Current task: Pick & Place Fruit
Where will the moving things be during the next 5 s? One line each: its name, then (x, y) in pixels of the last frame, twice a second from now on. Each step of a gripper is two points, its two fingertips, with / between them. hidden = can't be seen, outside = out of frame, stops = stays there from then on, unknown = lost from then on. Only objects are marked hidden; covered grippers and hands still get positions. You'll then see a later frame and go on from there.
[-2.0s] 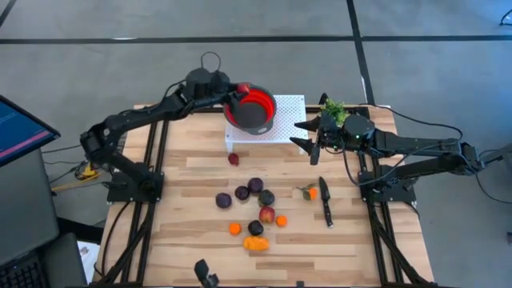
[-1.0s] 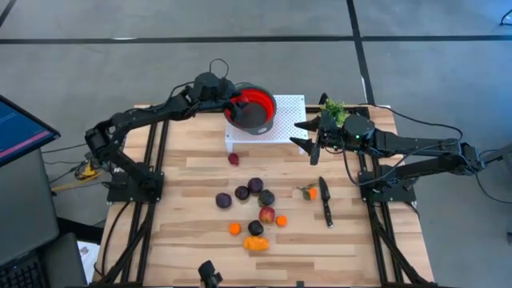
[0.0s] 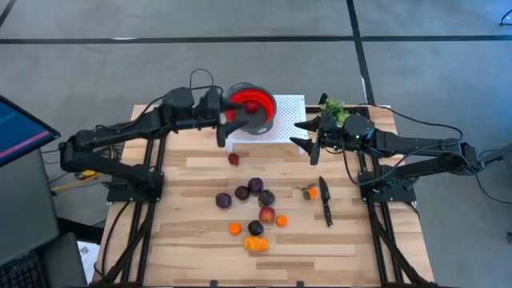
robot's left gripper: (245, 107)/(248, 121) (248, 139)/(247, 154) (249, 156)/(248, 170) (242, 192)/(237, 205) (240, 210)/(234, 222) (240, 215)/(233, 227) (239, 221)/(231, 232) (239, 222)/(231, 232) (240, 222)/(232, 231) (243, 223)/(233, 232) (245, 223)/(235, 233)

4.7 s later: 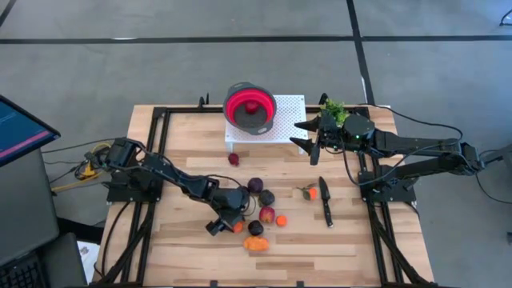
small orange: (238, 226) (238, 226) (238, 226) (243, 204) (238, 154) (230, 98) (240, 89) (247, 97) (249, 103) (248, 105) (250, 124)
robot's left gripper: (244, 222)/(234, 233) (244, 223)/(236, 232) (244, 224)/(236, 232) (248, 205)/(242, 215) (244, 132)/(246, 146) (228, 89)/(234, 101) (239, 81)/(245, 90) (247, 94)/(253, 101) (248, 99)/(254, 107) (247, 101)/(253, 109) (245, 96)/(253, 106)

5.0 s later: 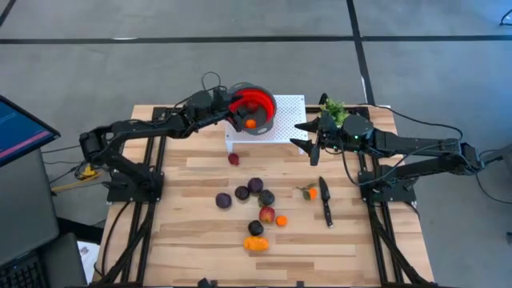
robot's left gripper: (245, 96)/(253, 106) (234, 95)/(239, 109) (244, 145)/(243, 160) (238, 169)/(236, 183) (225, 152)/(232, 162) (225, 157)/(235, 163) (226, 152)/(236, 156) (230, 155)/(240, 159) (230, 157)/(239, 160) (231, 157)/(238, 160) (234, 163)/(241, 167)

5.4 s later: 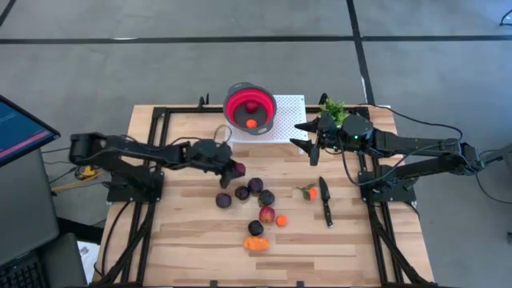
dark red fruit: (238, 169) (232, 137) (234, 118) (237, 99) (238, 101) (239, 107) (242, 113) stops
robot's left gripper: (243, 166)/(245, 173) (237, 130)/(239, 140) (232, 99)/(237, 106) (239, 96)/(245, 102) (239, 97)/(246, 104) (239, 97)/(247, 105) (240, 98)/(248, 108) (241, 110)/(245, 124) (248, 151)/(248, 168) stops
robot's right gripper: (290, 139)/(294, 126) (290, 139)/(294, 126) (290, 138)/(295, 126) (291, 136)/(295, 124) (291, 136)/(295, 124) (291, 136)/(295, 124) (291, 136)/(295, 124) (291, 136)/(295, 124) (291, 136)/(295, 124) (298, 132)/(302, 120) (302, 133)/(306, 121)

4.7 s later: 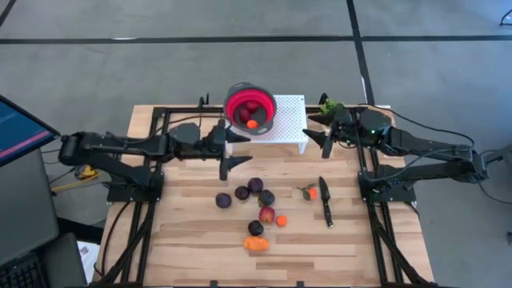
robot's left gripper: (251, 141)/(253, 157) (243, 162)/(243, 178) (233, 173)/(233, 188) (227, 180)/(227, 195) (226, 180)/(225, 195) (225, 185)/(224, 199) (227, 194)/(225, 207) (231, 196)/(228, 210) (231, 196)/(228, 210) (233, 196)/(230, 209) (234, 197)/(230, 214)
robot's right gripper: (303, 130)/(308, 118) (298, 135)/(303, 123) (288, 147)/(292, 135) (313, 152)/(315, 138) (332, 154)/(333, 141) stops

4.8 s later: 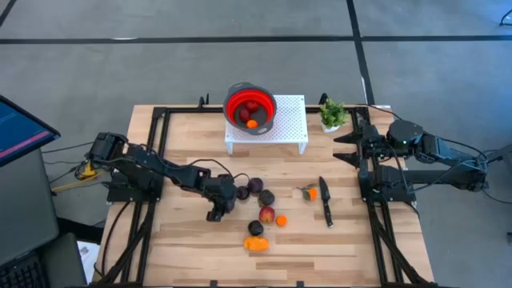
purple plum: (226, 205) (226, 204) (226, 203) (226, 202) (226, 200) (226, 200) (226, 201) (226, 201) (227, 196) (232, 172) (232, 130)
robot's left gripper: (233, 198)/(229, 213) (236, 193)/(231, 214) (234, 194)/(229, 214) (228, 190)/(224, 209) (226, 189)/(223, 209) (226, 190)/(224, 209) (230, 194)/(226, 213) (231, 195)/(228, 210) (232, 195)/(230, 209) (237, 163)/(239, 178) (236, 118)/(243, 133)

